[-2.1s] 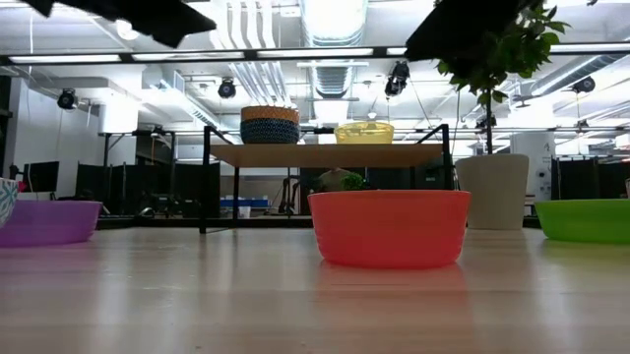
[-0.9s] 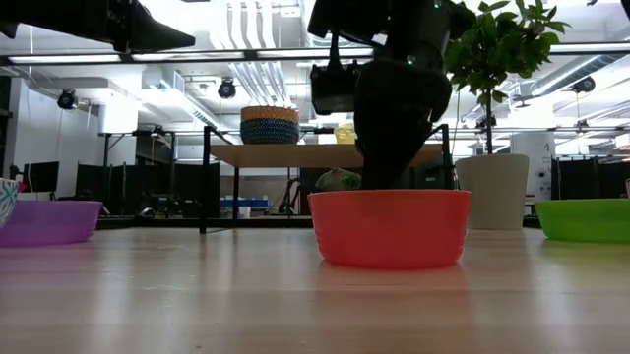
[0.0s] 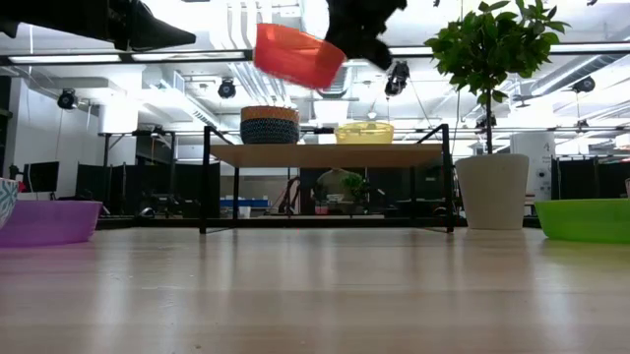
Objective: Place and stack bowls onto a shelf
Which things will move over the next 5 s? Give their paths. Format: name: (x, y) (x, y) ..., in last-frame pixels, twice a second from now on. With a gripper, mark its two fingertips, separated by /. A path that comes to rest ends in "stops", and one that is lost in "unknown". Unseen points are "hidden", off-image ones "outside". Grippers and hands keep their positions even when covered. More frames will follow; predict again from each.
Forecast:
red plastic bowl: (298, 56) (355, 81) (356, 111) (357, 121) (359, 127) stops
robot's left gripper: (193, 39)/(193, 39) (193, 39)/(193, 39) (193, 38)/(193, 38) (193, 38)/(193, 38) (193, 38)/(193, 38) (193, 38)/(193, 38) (193, 38)/(193, 38) (194, 37)/(194, 37) (202, 39)/(202, 39) (167, 81)/(167, 81) (57, 135)/(57, 135)
robot's right gripper: (316, 75)/(316, 75) (377, 82)/(377, 82) (377, 109)/(377, 109) (376, 115)/(376, 116) (371, 107)/(379, 108) (369, 106)/(369, 106) (376, 118)/(376, 118) (368, 79)/(368, 79) (389, 70)/(389, 70) (406, 100)/(406, 100) (409, 108)/(409, 108)

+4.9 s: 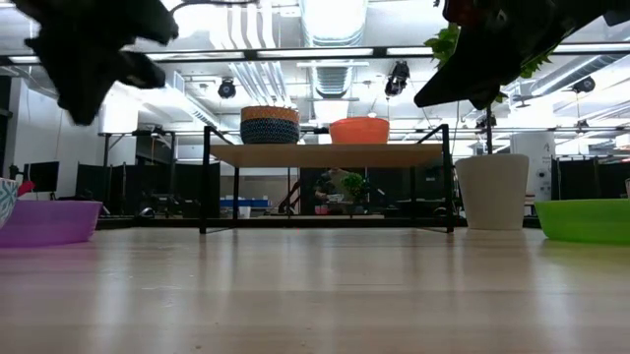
blue and white patterned bowl: (0, 204) (0, 204) (0, 203) (2, 203) (113, 123) (251, 23) (257, 61) (262, 85) (265, 96) (267, 105) (269, 111)
robot's left gripper: (81, 125)/(81, 125) (50, 143)/(35, 139) (29, 191)/outside (17, 211)/(2, 211) (67, 134)/(66, 134) (241, 37)/(241, 37) (240, 67)/(240, 67) (251, 86)/(251, 86) (247, 93)/(247, 93) (250, 100)/(251, 99) (251, 105)/(254, 104)

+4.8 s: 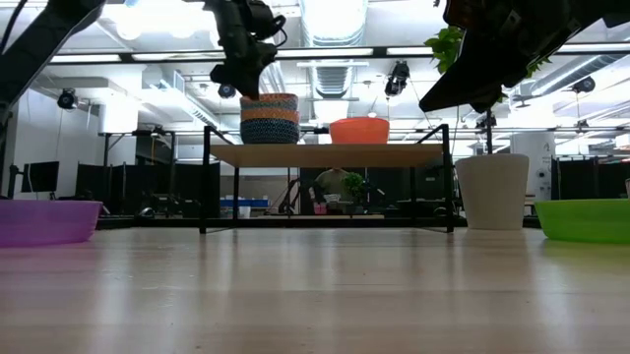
green plastic bowl: (595, 220) (595, 220) (595, 220) (595, 220) (595, 220) (595, 220) (594, 220) (593, 220) (553, 220) (513, 219) (487, 219)
robot's left gripper: (252, 104)/(253, 104) (250, 104)/(254, 102) (273, 68)/(274, 65) (275, 8)/(275, 5) (239, 7)/(238, 2) (230, 40)/(231, 38) (235, 53)/(235, 50) (236, 53)/(236, 51) (241, 62)/(242, 60) (224, 24)/(224, 21) (210, 41)/(210, 39)
robot's right gripper: (414, 112)/(414, 112) (414, 112)/(414, 112) (414, 112)/(414, 112) (414, 112)/(414, 112) (428, 130)/(428, 130) (532, 161)/(532, 161) (530, 187)/(545, 187) (520, 219)/(534, 220) (527, 222)/(528, 222) (437, 121)/(437, 121) (426, 124)/(428, 126)

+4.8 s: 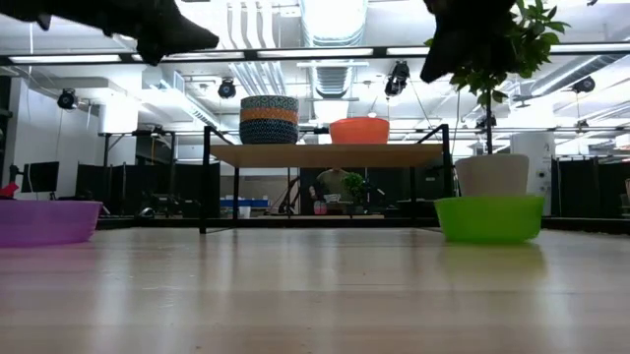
green plastic bowl: (489, 218) (483, 219) (477, 220) (442, 184) (361, 93) (360, 91) (364, 102) (362, 107) (360, 114) (360, 120) (360, 127)
robot's left gripper: (215, 43)/(216, 40) (195, 23)/(195, 21) (183, 20)/(183, 17) stops
robot's right gripper: (418, 89)/(418, 89) (467, 197)/(466, 196) (463, 227)/(463, 223) (431, 192)/(431, 192) (339, 73)/(339, 73) (356, 82)/(356, 82) (362, 98)/(362, 98) (356, 101)/(357, 101) (329, 85)/(331, 85) (327, 115)/(327, 115) (323, 88)/(323, 88)

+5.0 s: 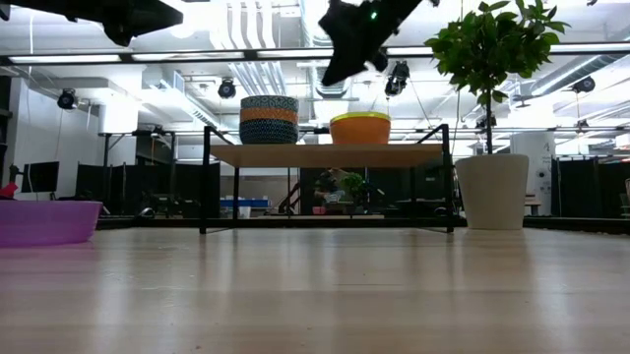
red and white patterned bowl: hidden hidden hidden hidden hidden hidden hidden (568, 173) (414, 81) (352, 37) (341, 23)
robot's left gripper: (183, 21)/(183, 19) (187, 28)/(187, 26) (197, 60)/(198, 57) (204, 60)/(204, 58) (209, 60)/(209, 58) (209, 62)/(210, 59) (209, 61)/(210, 59) (215, 51)/(215, 48) outside outside outside
robot's right gripper: (323, 88)/(323, 88) (349, 54)/(349, 54) (425, 78)/(425, 78) (577, 118)/(577, 118) (628, 133)/outside outside outside (577, 155)/(576, 156) (415, 30)/(415, 31) outside outside

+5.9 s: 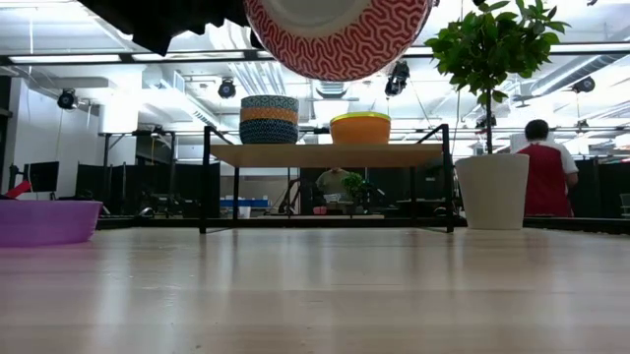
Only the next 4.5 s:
red and white patterned bowl: (339, 8) (358, 68) (377, 128) (397, 189) (393, 200) (388, 209) (383, 214) (378, 214) (373, 214) (362, 202)
robot's left gripper: outside outside (319, 37)/(304, 23) (327, 85)/(317, 76) (333, 118)/(324, 110) (336, 113)/(327, 104) (350, 121)/(344, 114) (357, 158)/(342, 155) (363, 216)/(351, 219) (353, 202)/(352, 202)
robot's right gripper: outside outside (374, 131)/(374, 132) (389, 190)/(389, 191) (391, 205)/(390, 205) (390, 195)/(387, 196) (423, 115)/(417, 123) (442, 42)/(434, 56) (454, 37)/(445, 51) (452, 33)/(443, 47)

